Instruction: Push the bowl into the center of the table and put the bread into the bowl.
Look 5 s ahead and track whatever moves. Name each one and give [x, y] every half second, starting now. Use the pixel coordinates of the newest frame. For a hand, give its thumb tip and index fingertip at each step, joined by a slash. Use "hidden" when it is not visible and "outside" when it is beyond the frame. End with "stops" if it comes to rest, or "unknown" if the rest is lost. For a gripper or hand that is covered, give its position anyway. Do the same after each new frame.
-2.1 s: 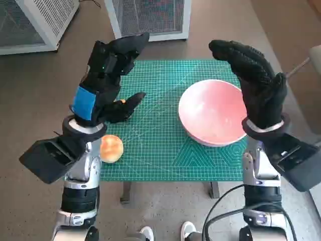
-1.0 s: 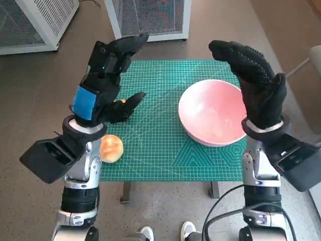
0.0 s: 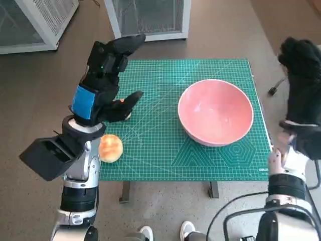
pink bowl: [216, 112] [216, 112] [216, 112] [204, 115] [191, 116] [176, 116] [171, 115] stops
hand on the left: [141, 93]/[144, 37] [142, 93]/[144, 37] [142, 94]/[143, 37] [134, 95]/[133, 38] [125, 96]/[122, 40] [120, 98]/[117, 43] [117, 101]/[113, 46] [110, 100]/[104, 47] [99, 104]/[96, 47] [108, 112]/[111, 63] [114, 120]/[123, 80]
hand on the right: [319, 66]/[289, 40] [320, 84]/[292, 64] [296, 90]/[273, 84] [278, 89]/[253, 84] [261, 80]/[238, 75] [244, 73]/[220, 70] [243, 64]/[218, 61] [266, 45]/[231, 32] [287, 47]/[228, 16] [286, 54]/[225, 23] [285, 60]/[222, 28]

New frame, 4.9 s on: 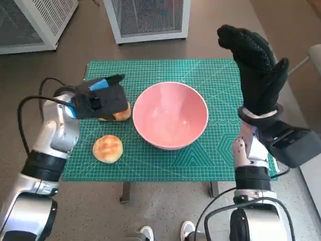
pink bowl: [171, 115] [171, 115] [171, 115] [171, 115] [171, 115] [171, 115] [170, 115] [176, 117] stops
long ridged bread: [114, 110] [114, 110] hidden [113, 109] [117, 92] [126, 78] [171, 119] [180, 117] [176, 122] [175, 125] [179, 122]
hand on the left: [114, 118]/[123, 76] [114, 125]/[123, 90] [113, 127]/[122, 97] [114, 118]/[122, 92] [117, 102]/[125, 78] [121, 89]/[134, 62] [157, 94]/[174, 83] [164, 107]/[179, 98] [155, 108]/[174, 81] [133, 110]/[153, 66] [94, 129]/[108, 73]
hand on the right: [285, 60]/[222, 28] [286, 62]/[222, 30] [290, 64]/[224, 31] [292, 67]/[225, 33] [290, 68]/[222, 34] [291, 68]/[222, 33] [291, 70]/[221, 37] [293, 73]/[223, 39] [293, 74]/[223, 41] [294, 75]/[224, 41] [291, 74]/[221, 42]

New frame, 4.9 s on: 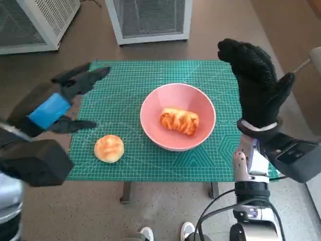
round bread bun: [108, 149] [108, 149] [108, 149] [108, 149] [109, 148] [109, 147] [106, 121] [130, 104] [160, 96] [175, 101] [175, 104]
hand on the left: [95, 125]/[109, 69] [88, 148]/[103, 91] [95, 155]/[111, 106] [102, 161]/[118, 121] [106, 163]/[121, 128] [109, 161]/[121, 131] [107, 137]/[118, 106] [129, 119]/[145, 89] [156, 112]/[177, 84] [169, 116]/[193, 90] [169, 117]/[192, 86]

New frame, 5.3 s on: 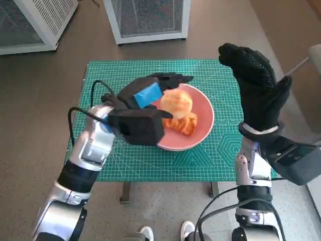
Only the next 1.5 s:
round bread bun: [176, 103] [186, 100] stops
hand on the left: [172, 116]/[192, 78] [165, 97]/[172, 42] [152, 82]/[148, 23] [146, 85]/[145, 22]
hand on the right: [289, 77]/[222, 47] [285, 75]/[218, 47] [281, 67]/[212, 39] [280, 65]/[212, 37]

